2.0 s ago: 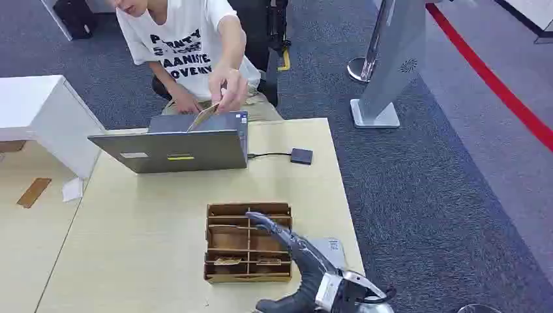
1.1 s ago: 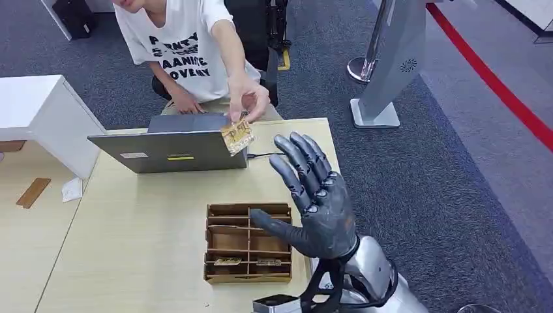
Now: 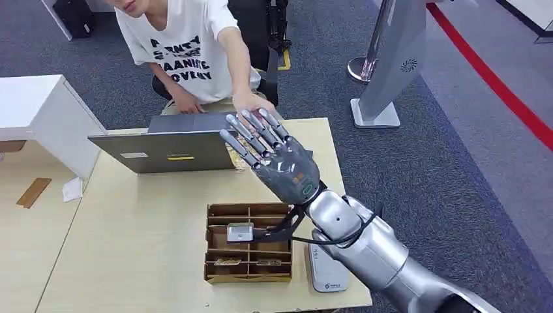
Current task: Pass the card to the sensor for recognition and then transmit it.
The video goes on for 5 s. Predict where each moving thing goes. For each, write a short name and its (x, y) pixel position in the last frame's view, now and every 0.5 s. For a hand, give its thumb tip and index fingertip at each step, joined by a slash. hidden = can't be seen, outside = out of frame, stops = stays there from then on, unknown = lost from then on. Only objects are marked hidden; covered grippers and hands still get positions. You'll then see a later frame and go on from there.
gold printed card: (241, 151) (247, 151) (256, 149) hidden (245, 164) (244, 165) (276, 202) (321, 247) (331, 249) (339, 247) (329, 249)
robot hand: (248, 163)/(222, 133) (250, 158)/(232, 135) (252, 157)/(245, 147) (252, 156)/(246, 148) (246, 168)/(250, 154) (245, 170)/(247, 154) (284, 200)/(292, 187) (328, 245)/(337, 231) (338, 248)/(346, 233) (345, 247)/(353, 233) (334, 249)/(341, 235)
human hand on the left: (203, 110)/(197, 114) (204, 110)/(197, 114) (203, 110)/(197, 114) (203, 110)/(197, 114) (202, 108)/(197, 114) (200, 108)/(194, 114) (206, 107)/(201, 113) (181, 110)/(175, 117) (174, 109)/(168, 118) stops
human hand on the right: (244, 132)/(257, 136) (247, 131)/(260, 135) (254, 135)/(267, 138) (256, 115)/(262, 117) (236, 108)/(241, 113) (236, 105)/(242, 111) stops

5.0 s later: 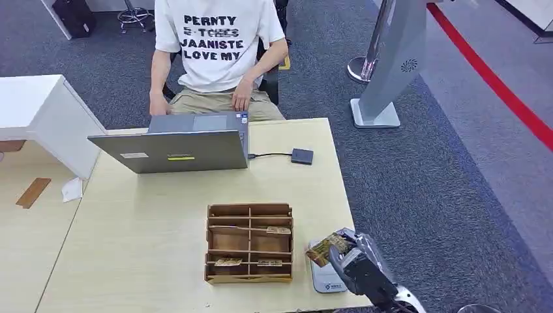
gold printed card: (328, 249) (328, 247) (335, 247) (336, 249) (338, 250) (341, 251) (340, 251) (337, 253) (334, 254) stops
robot's right hand: (342, 242) (340, 243) (345, 245) (343, 248) (343, 250) (344, 250) (345, 250) (337, 252) stops

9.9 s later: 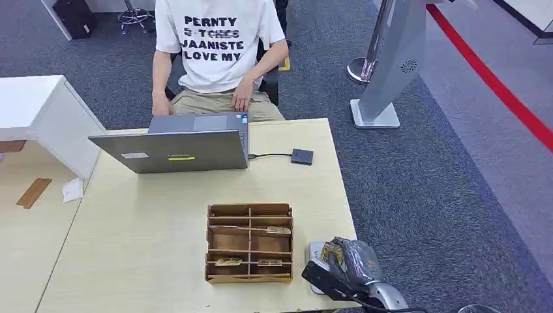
gold printed card: (333, 254) (334, 254) (359, 226) (369, 212) (346, 191) (302, 136) (292, 113) (276, 92) (231, 89) hidden hidden
robot hand: (330, 255)/(333, 242) (331, 255)/(334, 242) (362, 228)/(367, 217) (375, 215)/(381, 205) (350, 195)/(357, 184) (305, 138)/(312, 126) (293, 116)/(297, 103) (276, 107)/(286, 78) (253, 143)/(279, 80) (262, 179)/(260, 131) (266, 219)/(246, 183)
human hand on the left: (173, 110)/(167, 118) (173, 110)/(167, 118) (173, 110)/(167, 118) (173, 110)/(167, 118) (171, 110)/(166, 118) (169, 110)/(164, 118) (169, 110)/(164, 118) (170, 110)/(164, 118) (191, 99)/(190, 109) (208, 93)/(208, 102) (211, 95)/(209, 103)
human hand on the right: (233, 104)/(238, 112) (233, 104)/(238, 112) (233, 104)/(238, 112) (232, 101)/(235, 109) (230, 92)/(231, 100) (244, 98)/(253, 106) (260, 103)/(269, 104) (268, 101)/(274, 100) (235, 89)/(238, 94) (217, 92)/(220, 98) (214, 95)/(217, 102)

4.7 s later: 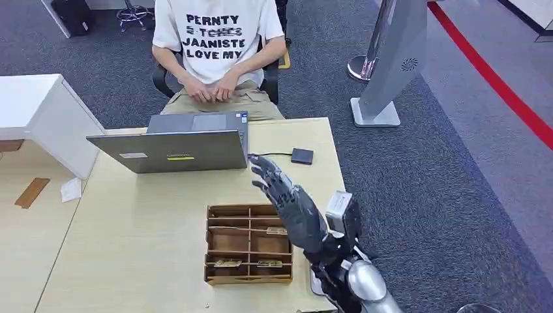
robot hand: (272, 195)/(251, 156) (262, 234)/(242, 201) (252, 273)/(234, 246) (260, 302)/(236, 262) (276, 305)/(250, 239) (264, 286)/(259, 224) (260, 276)/(257, 227) (258, 268)/(253, 233) (256, 260)/(249, 240) (258, 258)/(253, 246) (263, 254)/(253, 229)

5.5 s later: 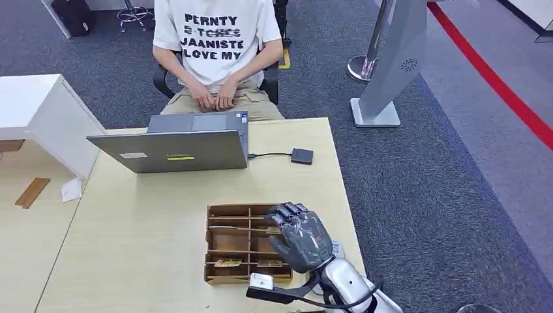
tan printed card: (277, 231) (278, 230) (278, 229) (279, 231) (280, 234) (279, 234) (295, 228) (315, 221) (317, 207) (325, 204) (327, 203)
robot hand: (270, 239)/(266, 219) (276, 237)/(272, 219) (281, 236)/(277, 220) (283, 241)/(280, 227) (283, 242)/(282, 230) (283, 241)/(282, 230) (293, 232)/(293, 222) (305, 220)/(307, 213) (321, 214)/(325, 208) (329, 212)/(334, 206) (331, 211)/(335, 205)
human hand on the right: (217, 102)/(219, 109) (217, 102)/(219, 109) (217, 102)/(219, 109) (217, 102)/(219, 109) (217, 102)/(219, 109) (217, 102)/(219, 109) (217, 102)/(219, 109) (217, 102)/(219, 109) (217, 102)/(219, 109) (219, 99)/(224, 105) (222, 79)/(227, 83)

